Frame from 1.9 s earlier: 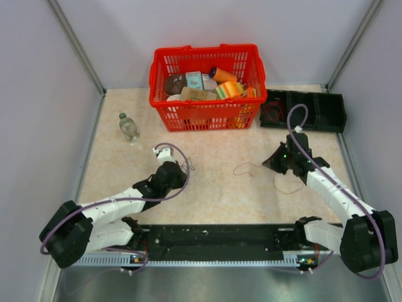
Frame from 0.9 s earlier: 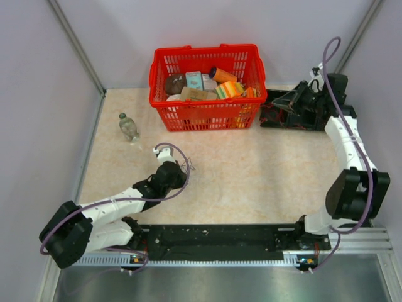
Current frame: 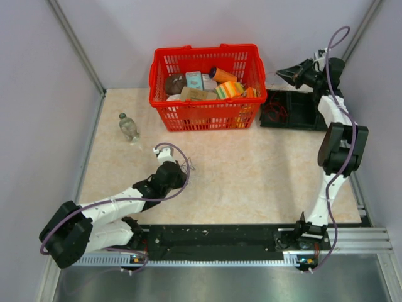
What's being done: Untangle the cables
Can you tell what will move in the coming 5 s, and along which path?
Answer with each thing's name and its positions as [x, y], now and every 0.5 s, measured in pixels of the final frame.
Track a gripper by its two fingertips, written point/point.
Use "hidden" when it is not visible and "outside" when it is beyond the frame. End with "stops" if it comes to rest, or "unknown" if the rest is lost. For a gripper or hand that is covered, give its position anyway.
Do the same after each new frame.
red cable: [274, 97] [275, 107] [271, 113] [269, 119] [269, 119] [269, 119] [269, 115] [272, 112] [273, 110] [276, 109] [281, 107]
robot's right gripper: [276, 73]/[277, 73] [279, 93]/[279, 93] [273, 107]/[273, 107] [269, 106]/[275, 108] [268, 118]/[276, 122] [264, 126]/[270, 129] [266, 130]/[266, 130] [275, 101]/[275, 101] [272, 112]/[277, 114] [285, 100]/[295, 106] [293, 105]/[297, 114]

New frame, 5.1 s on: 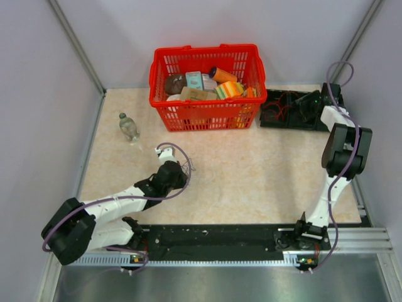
red cable: [282, 107] [281, 108] [276, 109] [274, 110] stops
robot's right gripper: [292, 105]/[295, 113] [293, 107]/[293, 108] [286, 103]/[286, 103] [282, 107]/[282, 107] [268, 108]/[268, 108] [272, 103]/[272, 103] [271, 105]/[272, 105] [277, 93]/[285, 98] [268, 111]/[274, 115] [264, 115]/[266, 117] [263, 108]/[266, 110]

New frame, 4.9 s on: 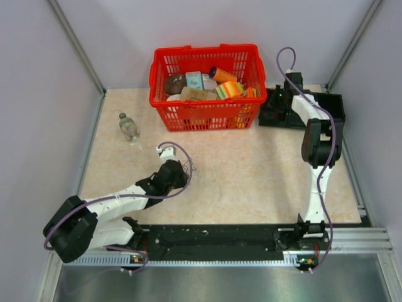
purple cable: [188, 167] [188, 167] [183, 168] [187, 170] [192, 171] [192, 171] [199, 155] [224, 128] [262, 128] [301, 117] [299, 98]
white cable: [190, 178] [190, 178] [187, 179] [191, 180] [196, 181] [199, 180] [198, 178] stops
white cable: [188, 180] [188, 180] [185, 182] [190, 183] [195, 185] [196, 185] [194, 182] stops
robot's left gripper: [187, 176]/[187, 176] [187, 176]/[187, 176] [182, 177]/[182, 177] [190, 180]/[190, 180] [194, 181]/[194, 181] [194, 181]/[194, 181] [191, 176]/[191, 176] stops
robot's right gripper: [263, 108]/[265, 109] [270, 116]/[281, 122] [217, 166]/[225, 163] [190, 157]/[198, 154] [194, 166]/[199, 163] [194, 167]/[196, 166] [202, 152]/[202, 152] [224, 100]/[224, 100] [269, 120]/[269, 120] [306, 110]/[307, 110] [308, 88]/[309, 88]

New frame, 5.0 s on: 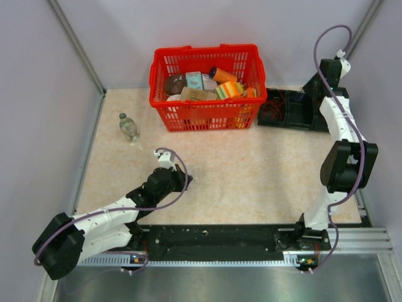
purple cable: [298, 97] [295, 110] stops
white cable: [197, 176] [197, 176] [197, 176] [197, 176] [197, 174] [199, 170] [203, 160] [208, 152] [235, 140] [274, 136] [256, 159]
white cable: [193, 179] [193, 179] [193, 179] [193, 179] [188, 178] [179, 177] [164, 167] [150, 158] [135, 151] [130, 147] [147, 148]
robot's left gripper: [191, 177]/[191, 177] [191, 177]/[191, 177] [191, 176]/[191, 176] [190, 175]/[190, 175] [189, 176]/[189, 176] [171, 172]/[171, 172] [154, 161]/[154, 161] [140, 155]/[140, 155] [132, 153]/[132, 153] [112, 152]/[112, 152] [152, 155]/[152, 155]
robot's right gripper: [308, 89]/[308, 89] [298, 90]/[308, 96] [278, 122]/[289, 128] [224, 167]/[234, 169] [209, 180]/[215, 181] [230, 162]/[230, 162] [256, 150]/[256, 150] [279, 143]/[279, 143] [286, 141]/[286, 141] [306, 138]/[306, 138] [270, 144]/[270, 144]

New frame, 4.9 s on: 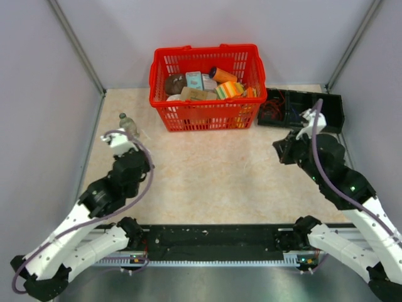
white cable: [258, 157] [246, 169] [245, 177] [246, 179] [246, 179] [246, 179] [248, 177] [257, 160] [285, 120] [304, 108] [319, 104]
white cable: [144, 143] [164, 177] [174, 183] [175, 183] [175, 183] [175, 183] [175, 183] [176, 183] [177, 183] stops
robot's left gripper: [145, 152]/[145, 152] [168, 173]/[168, 173] [175, 178]/[175, 178] [176, 177]/[176, 177] [176, 177]/[176, 177] stops
robot's right gripper: [275, 142]/[275, 142] [251, 156]/[251, 156] [242, 166]/[242, 166] [241, 174]/[256, 174] [247, 176]/[262, 183] [246, 178]/[251, 183] [246, 175]/[246, 176] [256, 154]/[257, 154] [296, 124]/[296, 124] [316, 102]/[316, 102] [324, 101]/[325, 101]

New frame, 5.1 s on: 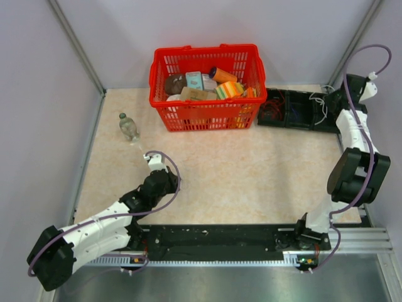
white cable: [321, 104] [326, 101] [328, 105] [328, 105] [327, 111] stops
white cable: [179, 184] [179, 184] [179, 184] [179, 184] [181, 185] [182, 185] [182, 185] [185, 186] [196, 187] [199, 190] [199, 191]
robot's left gripper: [179, 178]/[179, 178] [179, 177]/[179, 177] [179, 178]/[179, 178] [179, 178]/[179, 178] [182, 179]/[182, 179] [182, 180]/[182, 180] [183, 179]/[183, 179] [186, 182]/[186, 182] [196, 184]/[197, 184] [191, 182]/[202, 185] [183, 182]/[195, 181]
robot's right gripper: [328, 100]/[328, 100] [333, 97]/[333, 97] [336, 106]/[336, 106] [337, 106]/[337, 106] [337, 116]/[337, 116] [327, 101]/[335, 109] [319, 109]/[334, 124] [254, 145]/[270, 149] [214, 176]/[224, 179] [206, 176]/[213, 183] [206, 181]/[209, 184]

